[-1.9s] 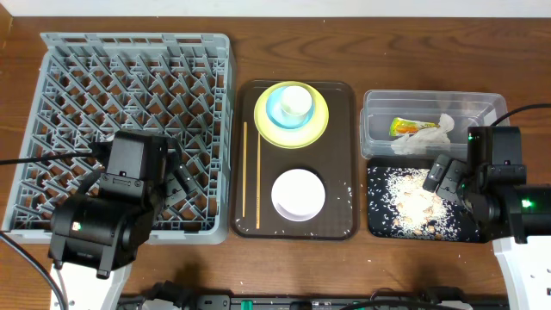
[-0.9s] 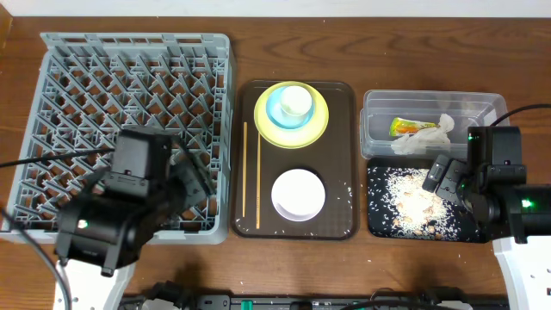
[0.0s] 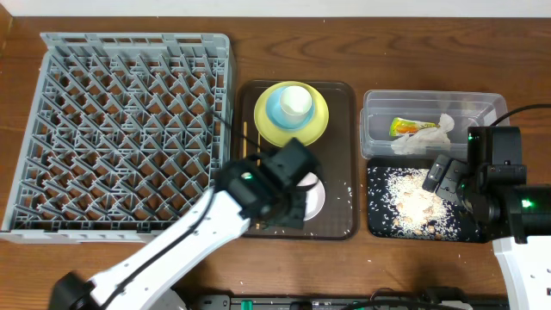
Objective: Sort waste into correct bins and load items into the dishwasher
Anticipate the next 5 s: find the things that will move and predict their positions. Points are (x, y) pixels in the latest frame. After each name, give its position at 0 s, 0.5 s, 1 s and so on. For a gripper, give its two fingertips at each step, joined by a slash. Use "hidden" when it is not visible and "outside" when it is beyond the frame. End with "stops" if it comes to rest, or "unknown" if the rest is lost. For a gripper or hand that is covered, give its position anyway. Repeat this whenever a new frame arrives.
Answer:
white bowl: (298, 195) hidden hidden (288, 188) stops
robot's left gripper: (279, 211)/(299, 216) (307, 211)/(320, 216) (305, 211)/(317, 215) (300, 198)/(311, 202) (301, 191)/(312, 195) (305, 197)/(311, 200) (307, 198)/(308, 198) (309, 196)/(310, 197) (311, 193)/(312, 193) (302, 188)/(321, 198) (306, 197)/(311, 200)

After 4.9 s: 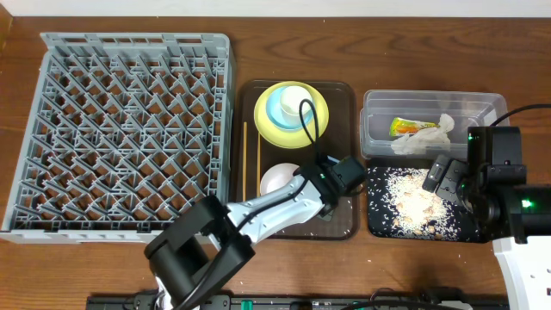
white bowl: (286, 189) (278, 178) (256, 134) (253, 156) (304, 179) (302, 180) (300, 178) (294, 178) (275, 159) (232, 107) (198, 76)
robot's left gripper: (304, 195)/(314, 201) (309, 192)/(310, 193) (275, 127)/(277, 127) (258, 145)/(259, 145) (290, 188)/(297, 191) (318, 171)/(341, 190) (314, 188)/(321, 193) (311, 192)/(312, 193) (303, 170)/(304, 170) (231, 82)/(231, 82) (204, 66)/(204, 65)

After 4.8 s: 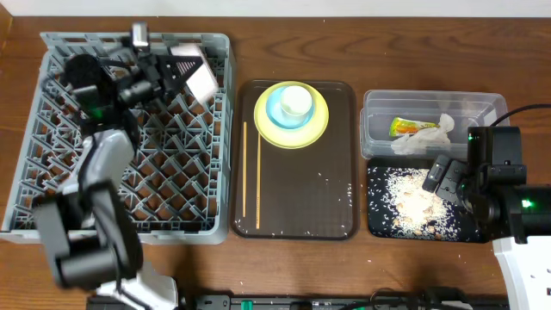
white bowl: (196, 74) (201, 78) (195, 80) (195, 89) (196, 97) (198, 103) (193, 101) (193, 99) (194, 105) (195, 110) (195, 110)
robot's left gripper: (200, 58)/(200, 58) (202, 60)/(202, 59) (187, 67)/(186, 66) (184, 80)/(182, 75) (180, 89)/(175, 78) (180, 92)/(176, 83) (170, 93)/(166, 83) (168, 90)/(165, 82) (165, 84)/(163, 73) (166, 103)/(175, 82) (199, 102)/(212, 102)

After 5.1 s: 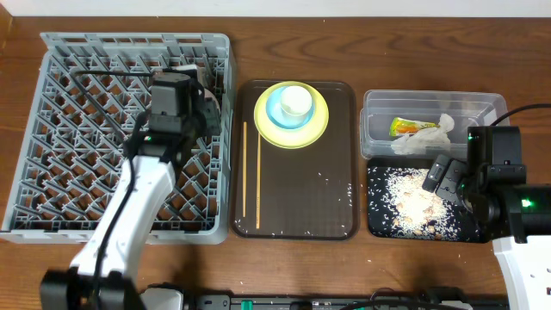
light blue bowl: (289, 108) (289, 108) (289, 108) (289, 108) (289, 108) (289, 108) (289, 108) (289, 108) (289, 108) (300, 105) (306, 103)
robot's left gripper: (200, 106)/(213, 106) (188, 121)/(204, 120) (186, 109)/(216, 110) (68, 155)/(110, 131) (61, 178)/(102, 149) (64, 179)/(105, 150) stops
robot's right gripper: (438, 172)/(487, 193) (438, 172)/(487, 193) (438, 172)/(487, 193) (439, 162)/(488, 184) (375, 143)/(417, 148) (274, 109)/(316, 87) (262, 90)/(277, 80) (283, 102)/(288, 98) (288, 110)/(293, 106) (291, 104)/(291, 104) (228, 72)/(228, 72)

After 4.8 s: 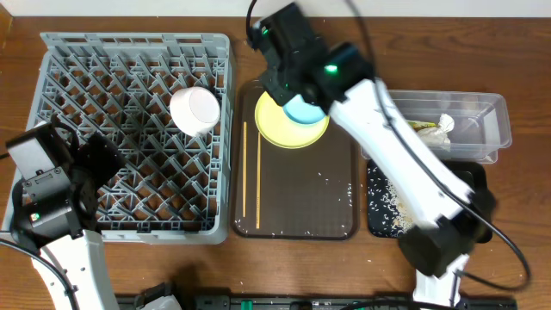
cream cup: hidden (147, 123) (133, 159) (132, 181) (137, 187) (149, 188) (162, 188) (167, 189) stops
light blue bowl: (306, 103) (306, 103) (306, 103) (306, 103) (306, 103) (306, 103) (306, 103) (306, 103) (308, 105) (313, 104) (296, 71)
robot's right gripper: (278, 73)/(278, 73) (165, 116)/(165, 116) (124, 173)/(124, 173) (137, 181)/(137, 181) (139, 184)/(139, 184) (150, 183)/(155, 182) (169, 169)/(180, 167) (257, 94)/(279, 85) (285, 118)/(304, 109) (295, 117)/(295, 117) (248, 53)/(248, 53)

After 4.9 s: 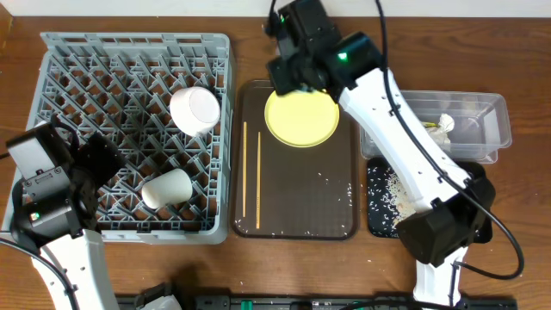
light blue bowl: (305, 72) (259, 65) (213, 58) (188, 55) (193, 60) (199, 65) stops
robot's right gripper: (275, 71)/(275, 71) (172, 9)/(172, 9) (178, 61)/(178, 61) (199, 50)/(200, 50) (211, 52)/(216, 55) (273, 31)/(288, 53) (261, 98)/(290, 87) (199, 53)/(199, 53) (202, 75)/(202, 75) (242, 73)/(244, 72) (275, 146)/(288, 135)

